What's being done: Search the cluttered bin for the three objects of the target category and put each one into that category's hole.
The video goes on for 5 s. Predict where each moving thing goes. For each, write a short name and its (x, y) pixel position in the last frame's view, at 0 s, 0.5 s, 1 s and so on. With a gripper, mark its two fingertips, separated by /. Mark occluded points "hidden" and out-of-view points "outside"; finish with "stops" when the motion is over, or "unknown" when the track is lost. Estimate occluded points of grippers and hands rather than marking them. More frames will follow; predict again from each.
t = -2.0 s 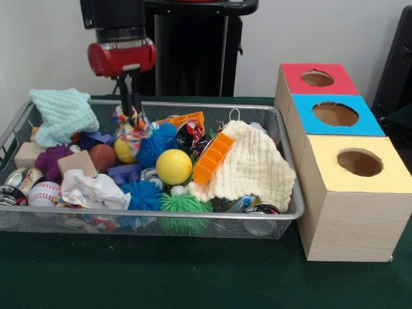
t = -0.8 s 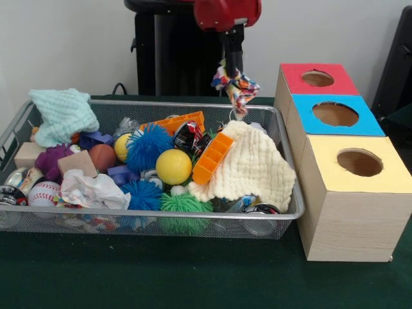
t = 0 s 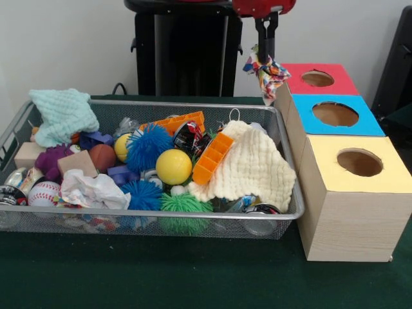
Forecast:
colorful crumpled paper: (268, 73) (303, 61) (316, 58) (321, 66) (327, 76) (344, 79) (368, 77) (371, 87) (362, 99) (353, 104) (363, 107)
gripper: (268, 60)/(268, 60) (303, 47)/(303, 47) (318, 41)/(318, 41) (320, 51)/(320, 51) (325, 64)/(325, 64) (341, 65)/(341, 65) (371, 58)/(371, 58) (374, 70)/(374, 70) (360, 83)/(360, 83) (350, 87)/(350, 87) (366, 89)/(366, 89)

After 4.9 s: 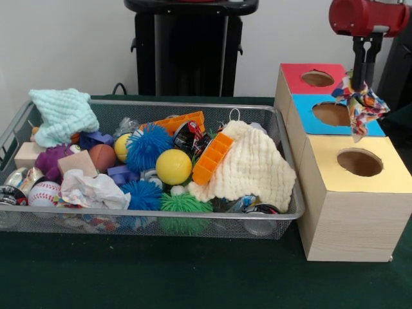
colorful crumpled paper: (360, 106) (375, 111) (360, 126) (350, 141) (351, 143) (357, 139) (366, 137) (377, 136) (371, 137) (364, 138) (362, 169)
gripper: (359, 87)/(359, 87) (375, 94)/(375, 94) (359, 111)/(359, 111) (348, 129)/(348, 129) (349, 130)/(349, 130) (357, 125)/(357, 125) (371, 122)/(371, 122) (379, 120)/(379, 120) (373, 121)/(373, 121) (363, 123)/(363, 123) (374, 122)/(355, 123)

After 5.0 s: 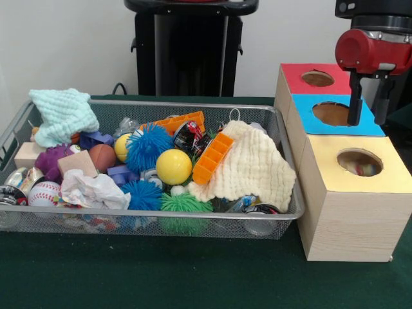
gripper: (374, 122)/(355, 123) (375, 122)/(357, 123) (375, 121)/(357, 122) (351, 116)/(327, 117) (304, 113)/(273, 115) (278, 114)/(245, 116) (286, 117)/(255, 120) (275, 99)/(247, 103) (245, 98)/(220, 102) (247, 119)/(224, 122) (261, 128)/(241, 132)

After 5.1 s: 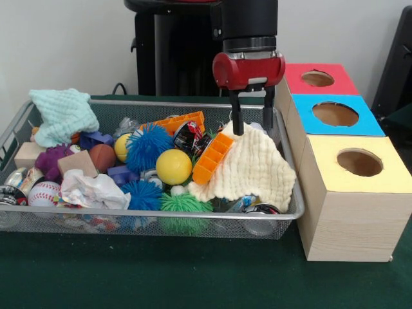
cream cloth: (247, 166) (247, 166) (246, 166) (246, 167) (245, 169) (244, 170) (244, 170) (232, 162) (210, 150) (203, 148) (201, 140)
orange rounded plastic block: (212, 158) (212, 158) (212, 158) (212, 159) (209, 164) (210, 164) (209, 161) (196, 153) (173, 141) (168, 141) (181, 147)
yellow smiley ball: (174, 167) (174, 167) (174, 167) (174, 167) (173, 167) (173, 168) (173, 169) (166, 167) (157, 163) (159, 161) (165, 163)
crushed black and red can: (192, 140) (192, 140) (192, 140) (192, 140) (191, 140) (191, 140) (190, 141) (179, 137) (164, 129) (164, 128) (169, 130)
blue spiky ball: (149, 147) (149, 147) (149, 147) (149, 147) (149, 147) (149, 147) (148, 147) (144, 148) (138, 150) stops
gripper: (262, 129)/(242, 133) (260, 138)/(240, 141) (253, 147)/(234, 150) (245, 150)/(227, 152) (242, 158)/(224, 161) (244, 162)/(226, 165) (231, 164)/(231, 164) (219, 152)/(219, 152) (187, 126)/(187, 126) (187, 123)/(187, 123) (191, 119)/(191, 119)

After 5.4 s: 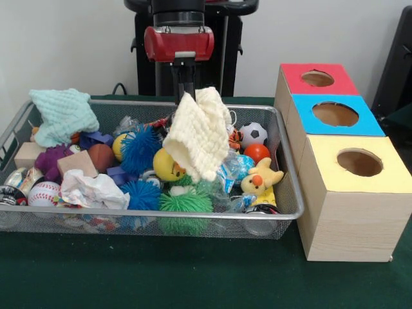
cream cloth: (199, 133) (184, 106) (186, 84) (190, 106) (191, 118) stops
orange rounded plastic block: (191, 152) (211, 162) stops
crushed black and red can: (172, 131) (191, 141) (194, 142) stops
gripper: (184, 105)/(184, 105) (176, 75)/(176, 75) (182, 53)/(182, 53) (189, 41)/(186, 41) (204, 38)/(185, 39) (204, 36)/(185, 38) (198, 38)/(177, 42) (200, 42)/(178, 46) (194, 47)/(170, 51) (208, 57)/(182, 64) (218, 66)/(189, 75)

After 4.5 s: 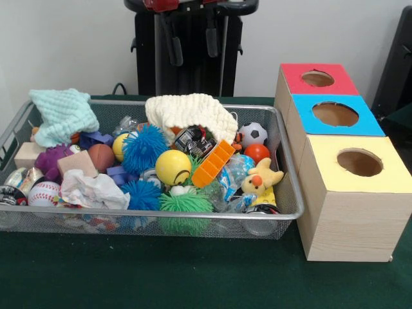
gripper: (207, 56)/(181, 63) (218, 65)/(189, 74) (200, 72)/(166, 81) (163, 74)/(125, 82) (132, 89)/(92, 96) (110, 126)/(71, 133) (138, 142)/(104, 148) (155, 148)/(124, 155) (140, 162)/(110, 171) (127, 176)/(95, 186) (123, 184)/(90, 193)

